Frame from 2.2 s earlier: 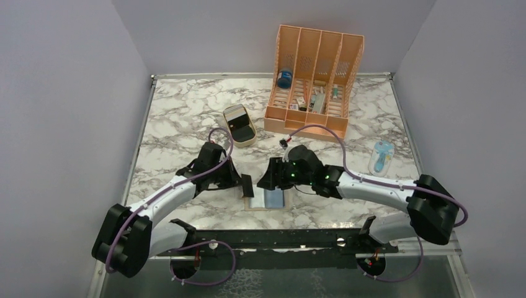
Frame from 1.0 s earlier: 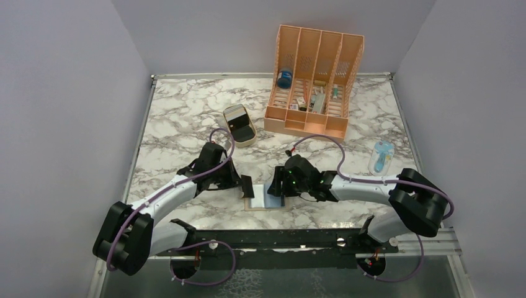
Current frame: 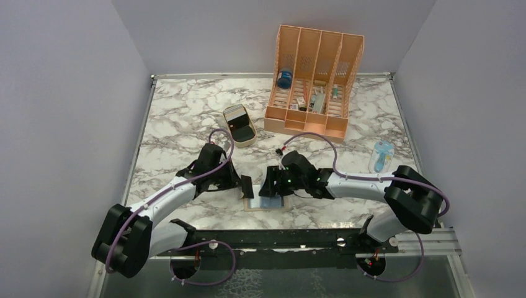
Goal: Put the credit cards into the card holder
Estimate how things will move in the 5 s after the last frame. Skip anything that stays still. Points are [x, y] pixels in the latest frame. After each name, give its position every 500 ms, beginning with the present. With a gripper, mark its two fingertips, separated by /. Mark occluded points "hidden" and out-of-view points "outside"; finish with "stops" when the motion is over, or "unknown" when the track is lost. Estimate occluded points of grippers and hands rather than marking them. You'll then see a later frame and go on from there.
black credit card: [247, 186] [247, 177] [247, 169] [252, 180] [257, 190] [258, 191] [260, 193] stops
robot's left gripper: [244, 184]/[244, 184] [239, 165]/[239, 165] [245, 167]/[245, 167] [250, 181]/[250, 181] [254, 186]/[254, 186] [255, 189]/[255, 189] [256, 190]/[256, 190] stops
robot's right gripper: [259, 194]/[270, 193] [254, 195]/[263, 193] [249, 197]/[256, 193] [264, 193]/[269, 191] [277, 194]/[283, 192] [278, 193]/[283, 192] [278, 193]/[283, 192] [278, 193]/[283, 192] [279, 193]/[283, 192] stops

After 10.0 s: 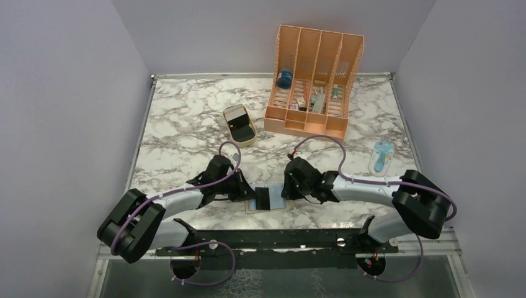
black credit card: [262, 198] [264, 196] [265, 196] [266, 196] [267, 196] [270, 196] [275, 196] stops
robot's left gripper: [258, 195]/[258, 195] [259, 192]/[259, 192] [260, 194]/[260, 194] [263, 193]/[263, 193] [260, 190]/[266, 188] [263, 193]/[269, 191] [270, 193]/[274, 192] [267, 193]/[277, 191] [251, 148]/[265, 150] [234, 111]/[247, 118] [232, 110]/[243, 118]
robot's right gripper: [282, 195]/[285, 194] [282, 195]/[285, 195] [282, 195]/[285, 195] [282, 195]/[285, 195] [283, 194]/[287, 194] [287, 198]/[290, 198] [285, 197]/[287, 197] [290, 192]/[295, 192] [293, 188]/[300, 186] stops

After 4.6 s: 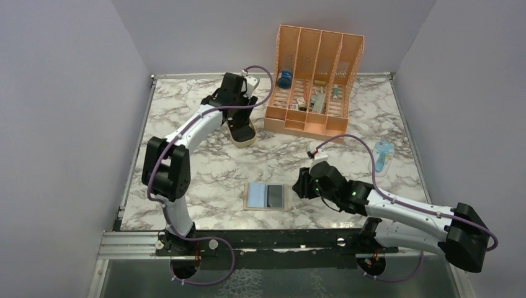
black credit card with chip: [238, 122] [238, 122] [238, 122] [238, 122] [238, 122] [238, 122] [238, 121] [250, 136] [264, 155] [274, 170] [273, 174]
robot's left gripper: [234, 109]/[246, 116] [232, 111]/[242, 119] [230, 113]/[238, 119] [233, 114]/[237, 118] [232, 114]/[235, 116] [236, 117]/[236, 117] [237, 116]/[237, 116] [243, 121]/[243, 121] [263, 156]/[263, 156] [269, 167]/[269, 167] [262, 167]/[268, 166]
robot's right gripper: [294, 187]/[300, 185] [294, 184]/[301, 183] [294, 184]/[302, 183] [295, 184]/[302, 182] [295, 184]/[302, 182] [295, 184]/[302, 182] [294, 183]/[301, 182] [287, 181]/[293, 180] [281, 174]/[289, 174] [277, 170]/[281, 171] [279, 172]/[279, 172]

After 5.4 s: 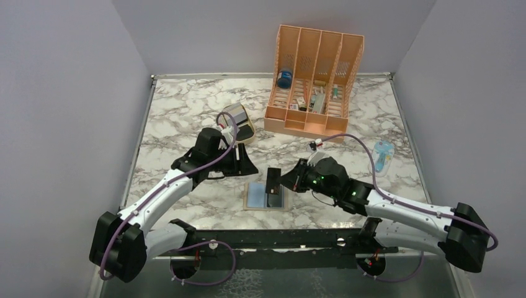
black credit card with chip: [274, 180] [273, 188] [273, 195] [273, 197] [274, 198] [275, 199] [275, 197] stops
robot's left gripper: [249, 171]/[258, 171] [242, 189]/[249, 188] [245, 194]/[248, 194] stops
robot's right gripper: [277, 179]/[278, 179] [273, 193]/[274, 193] [276, 193]/[276, 193] [275, 196]/[276, 196] [277, 195]/[277, 195] [279, 195]/[280, 195] [278, 196]/[278, 196] [276, 191]/[277, 192] stops

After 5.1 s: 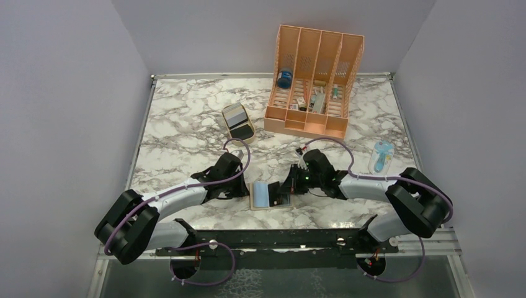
robot's left gripper: [248, 193]/[248, 193] [249, 193]/[249, 193] [249, 192]/[249, 192] [248, 192]/[250, 192] [252, 184]/[260, 183] [256, 191]/[259, 191] [252, 193]/[254, 193] stops

